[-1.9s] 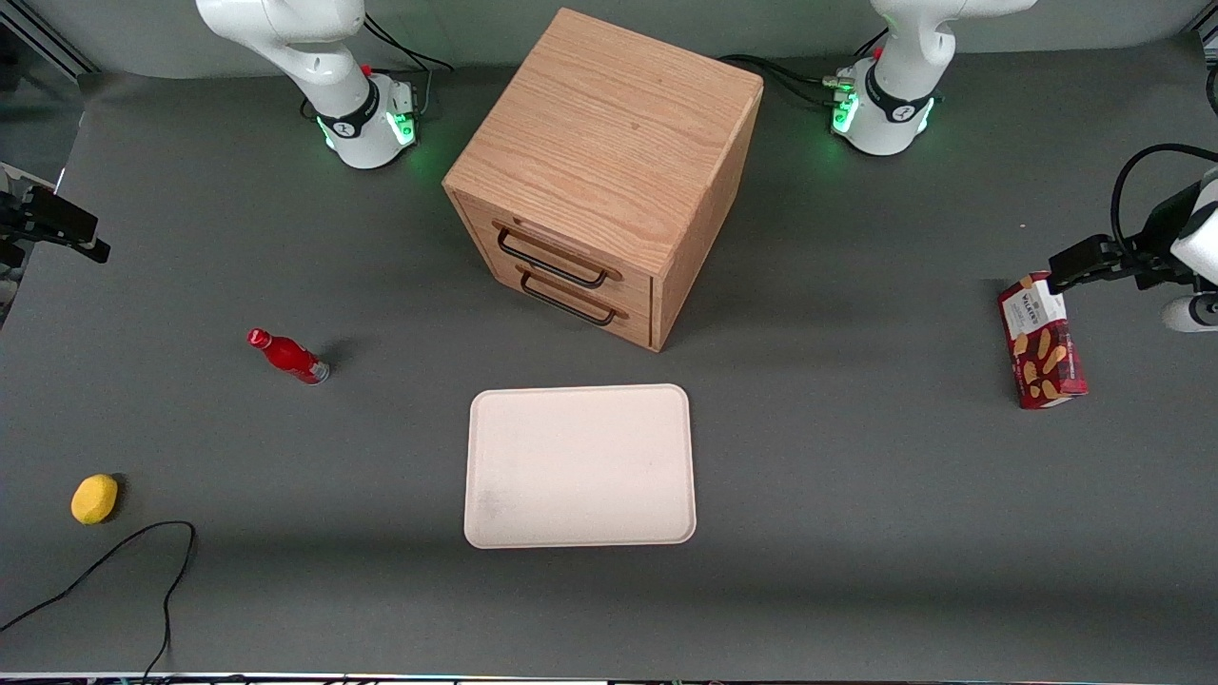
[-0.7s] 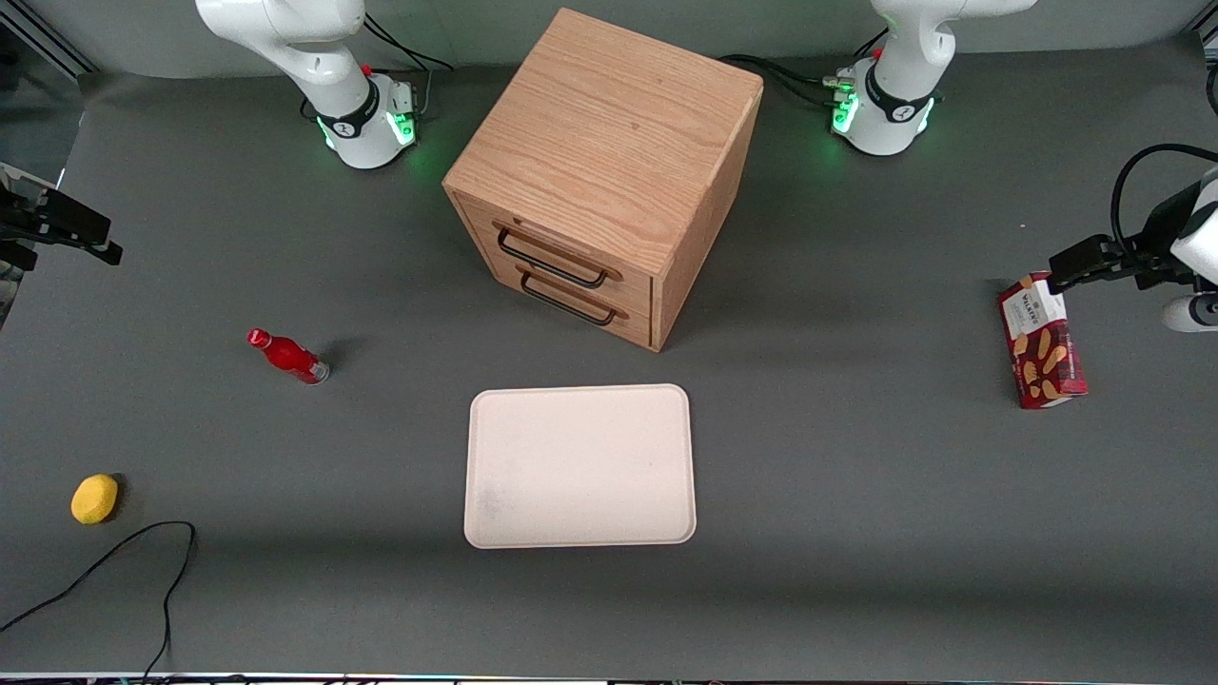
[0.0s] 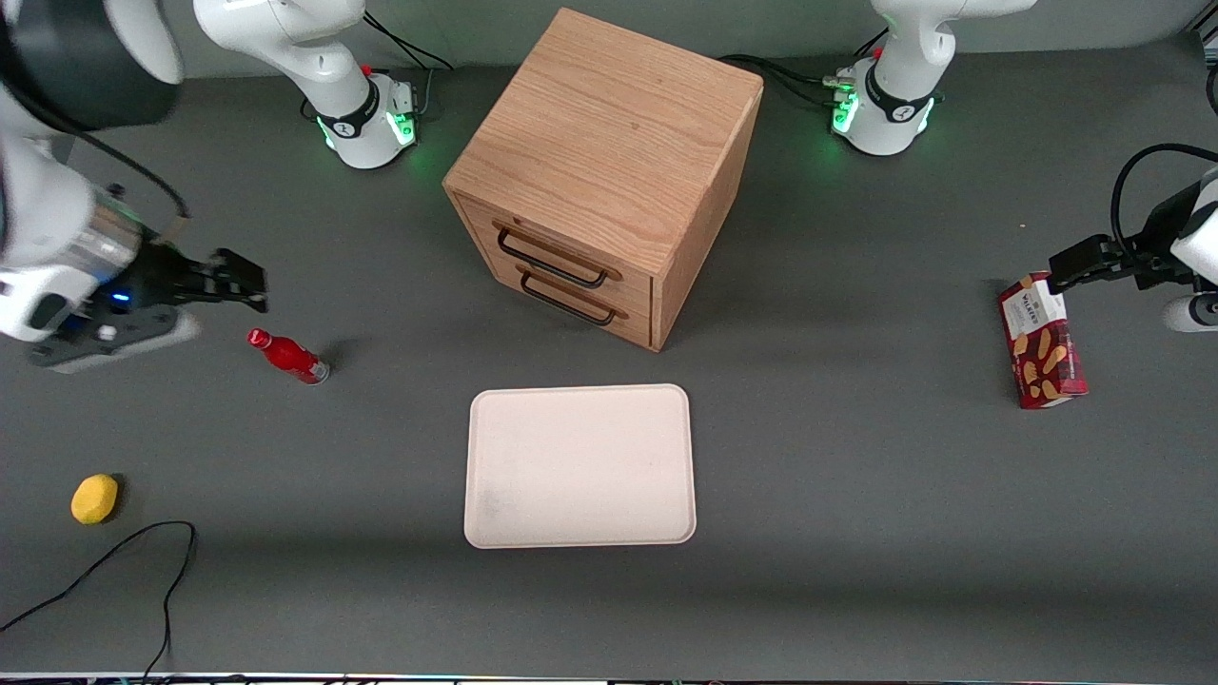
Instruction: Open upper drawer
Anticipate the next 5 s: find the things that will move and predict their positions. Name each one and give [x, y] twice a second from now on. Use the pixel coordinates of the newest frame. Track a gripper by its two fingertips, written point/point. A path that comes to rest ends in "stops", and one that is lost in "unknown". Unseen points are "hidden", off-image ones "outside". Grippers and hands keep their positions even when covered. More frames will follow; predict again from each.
gripper: [186, 327]/[261, 306] [361, 321]/[427, 282] [446, 290]/[500, 241] [495, 269]/[541, 216] [489, 289]/[529, 235] [498, 306]/[534, 253] [515, 301]/[549, 249] [517, 309]/[551, 258] [517, 314]/[551, 263] [516, 320]/[550, 269] [515, 323]/[549, 273]

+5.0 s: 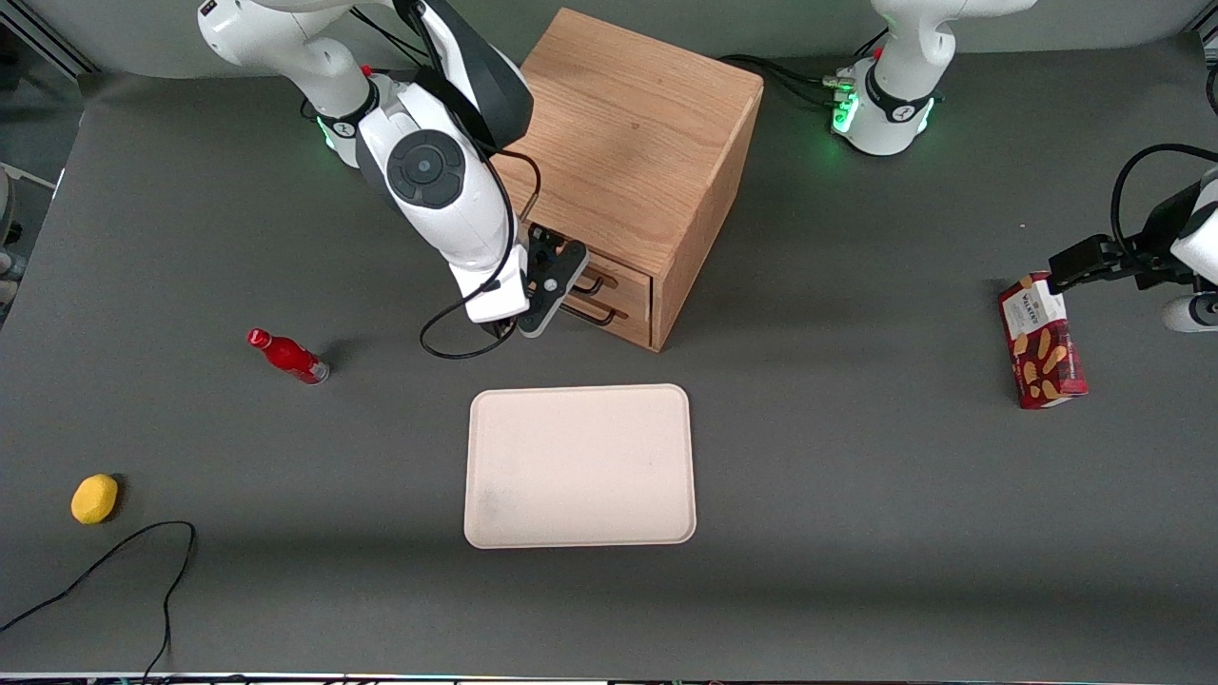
wooden upper drawer: [592, 192] [587, 202] [582, 212] [576, 221] [572, 228] [563, 245] [557, 255] [549, 269] [541, 283] [535, 293] [530, 301]
gripper: [515, 323]/[549, 273] [519, 326]/[551, 277] [517, 328]/[549, 279] [492, 348]/[524, 298] [496, 358]/[528, 307] [487, 381]/[519, 329] [481, 393]/[513, 341] [467, 411]/[499, 358] [455, 424]/[487, 370] [452, 433]/[483, 378] [447, 445]/[478, 389]

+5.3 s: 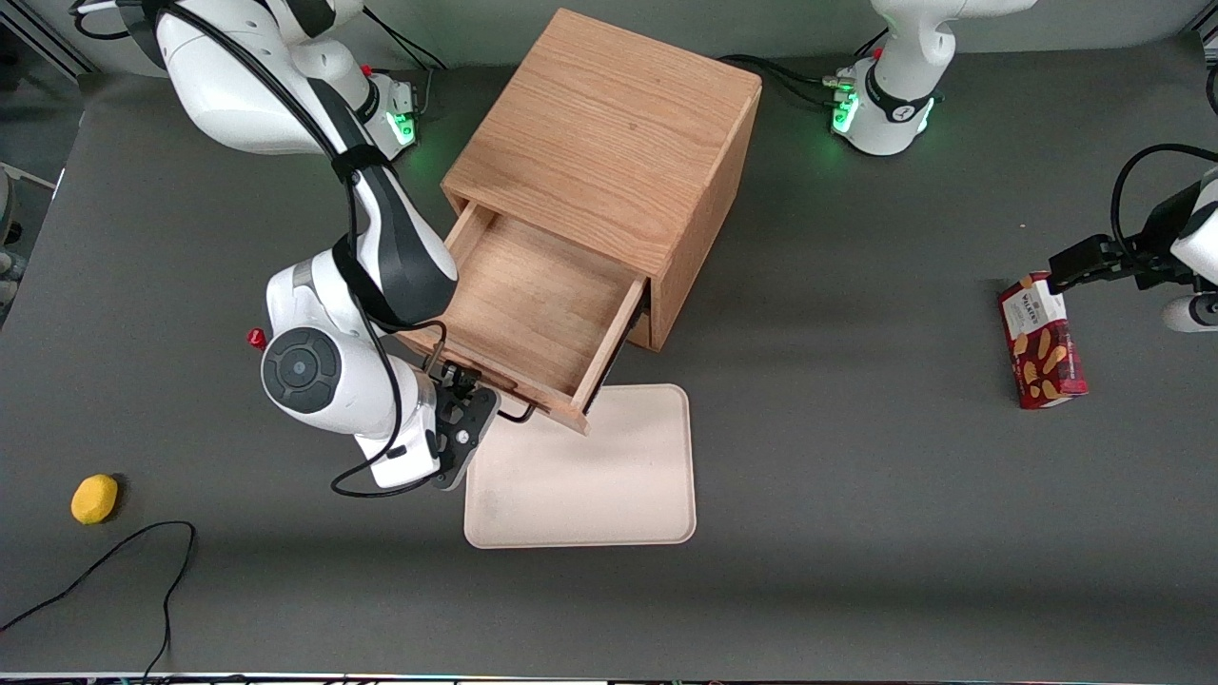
gripper: [443, 454]/[474, 398] [437, 461]/[468, 405] [436, 464]/[467, 408] [432, 470]/[463, 414] [426, 461]/[458, 404] [386, 426]/[421, 362] [299, 385]/[360, 327] [218, 292]/[294, 262] [114, 247]/[192, 251] [55, 264]/[127, 273] [53, 280]/[125, 287]

